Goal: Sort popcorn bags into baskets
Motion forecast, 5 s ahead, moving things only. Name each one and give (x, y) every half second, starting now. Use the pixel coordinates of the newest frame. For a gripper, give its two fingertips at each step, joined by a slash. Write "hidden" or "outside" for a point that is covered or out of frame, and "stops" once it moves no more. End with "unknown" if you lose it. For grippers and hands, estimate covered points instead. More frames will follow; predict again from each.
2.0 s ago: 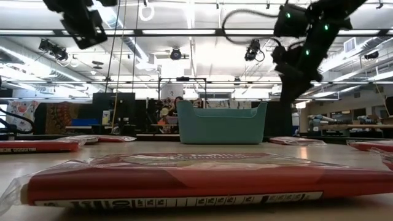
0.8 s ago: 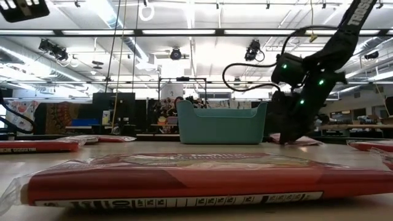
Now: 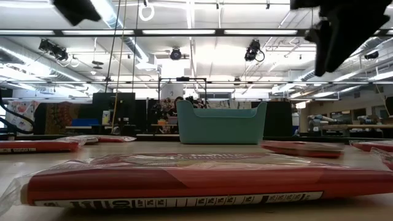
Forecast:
red popcorn bag: (302, 149) (302, 149) (301, 148) (297, 148) (292, 148) (282, 134) (262, 100) (242, 67) (235, 98) (237, 119) (239, 120)
robot's left gripper: (99, 17)/(92, 6) (149, 18)/(144, 9) (145, 35)/(140, 26) (118, 19)/(115, 11) (122, 22)/(123, 16) (124, 29)/(125, 24) (113, 47)/(115, 44) (118, 63)/(119, 61) (115, 73)/(115, 71) (109, 73)/(109, 70) (91, 75)/(91, 71)
robot's right gripper: (330, 73)/(320, 77) (341, 96)/(367, 102) (323, 121)/(365, 134) (310, 143)/(342, 158) (310, 145)/(336, 156) (302, 147)/(318, 153) (304, 128)/(305, 129) (255, 48)/(255, 49) (240, 87)/(240, 87) (247, 109)/(247, 109) (247, 108)/(248, 108)

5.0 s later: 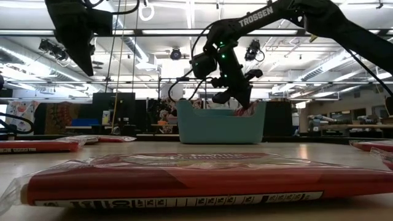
red popcorn bag: (381, 146) (381, 146) (381, 146) (381, 146) (381, 146) (381, 146) (381, 146) (381, 146) (380, 146) (379, 146) (332, 133)
robot's left gripper: (91, 75)/(91, 71) (96, 72)/(95, 68) (94, 71)/(93, 69) (82, 65)/(81, 60) (88, 56)/(89, 51) (92, 53)/(92, 47) (106, 44)/(106, 38) (120, 30)/(121, 22) (119, 27)/(118, 20) (119, 25)/(119, 16) (133, 7)/outside
robot's right gripper: (247, 108)/(248, 108) (252, 114)/(253, 113) (252, 107)/(252, 106) (255, 107)/(257, 107) (256, 110)/(257, 110) (254, 101)/(255, 99) (243, 52)/(251, 50) (334, 71)/(346, 67) outside outside (364, 134)/(363, 134)

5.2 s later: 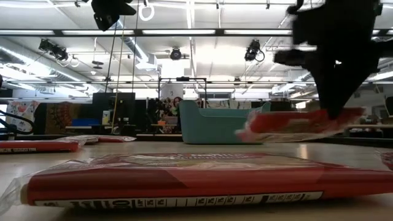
red popcorn bag: (300, 124) (294, 152) (294, 152) (284, 151) (273, 150) (262, 150) (250, 149) (232, 148) (213, 143) (216, 125) (232, 100)
robot's left gripper: (135, 13)/(133, 2) (130, 10)/outside (132, 26)/(130, 17) (133, 30)/(131, 20) (127, 23)/(124, 11) (93, 19)/(89, 4) (78, 26)/(74, 13) (98, 61)/(95, 54) (90, 74)/(86, 69) (86, 77)/(84, 75) (132, 59)/(134, 55)
robot's right gripper: (333, 118)/(330, 117) (289, 113)/(287, 112) (274, 113)/(272, 113) (342, 97)/(348, 102) (328, 126)/(359, 144) (288, 139)/(311, 155) (262, 139)/(280, 152) (261, 140)/(279, 154) (244, 155)/(249, 159) (229, 74)/(230, 74) (249, 66)/(249, 66)

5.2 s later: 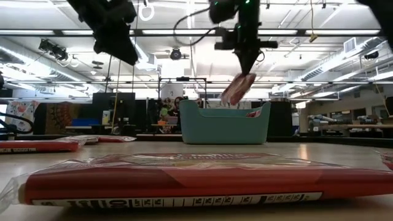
red popcorn bag: (238, 90) (239, 107) (240, 114) (240, 121) (240, 125) (240, 125) (241, 126) hidden hidden hidden hidden
robot's left gripper: (135, 64)/(138, 61) (133, 70)/(136, 67) (126, 74)/(129, 72) (124, 74)/(126, 70) (113, 65)/(115, 60) (105, 64)/(107, 60) (104, 59)/(106, 54) (95, 38)/(95, 30) (66, 19)/(61, 6) outside outside
robot's right gripper: (246, 76)/(246, 76) (241, 98)/(241, 98) (245, 102)/(245, 102) (252, 112)/(252, 112) (252, 112)/(252, 112) (252, 111)/(253, 110) (251, 110)/(253, 109) (241, 79)/(245, 79) (219, 1)/(224, 6) outside (222, 57)/(213, 82)

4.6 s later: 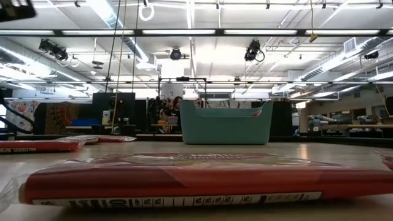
red popcorn bag: (198, 180) (198, 180) (197, 183) (196, 186) (197, 114) (204, 70) (219, 96) (233, 122) hidden hidden hidden
robot's left gripper: outside outside outside outside (81, 65)/(81, 61) (133, 74)/(137, 73) (145, 102)/(147, 103) (167, 121)/(168, 123) (179, 128)/(181, 131) (189, 127)/(190, 130) (190, 132)/(191, 135)
robot's right gripper: outside (225, 79)/(216, 99) (234, 117)/(222, 131) (235, 167)/(217, 169) (212, 131)/(212, 131) (244, 48)/(244, 48) (241, 89)/(241, 89) (235, 113)/(235, 113) (224, 109)/(224, 109) (228, 115)/(228, 115) (210, 113)/(211, 113)

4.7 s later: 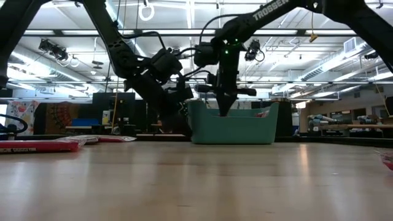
robot's left gripper: (192, 132)/(193, 135) (189, 132)/(190, 136) (183, 135)/(184, 138) (185, 126)/(187, 130) (184, 117)/(186, 121) (173, 108)/(175, 111) (174, 107)/(177, 108) (181, 119)/(183, 121) (188, 122)/(190, 125) stops
robot's right gripper: (221, 118)/(221, 118) (201, 110)/(202, 110) (196, 110)/(202, 113) (190, 110)/(197, 113) (189, 108)/(197, 112) (211, 102)/(219, 104) (240, 127)/(248, 126) (239, 126)/(245, 124) (245, 136)/(250, 134) (247, 143)/(247, 142) (232, 123)/(232, 123)

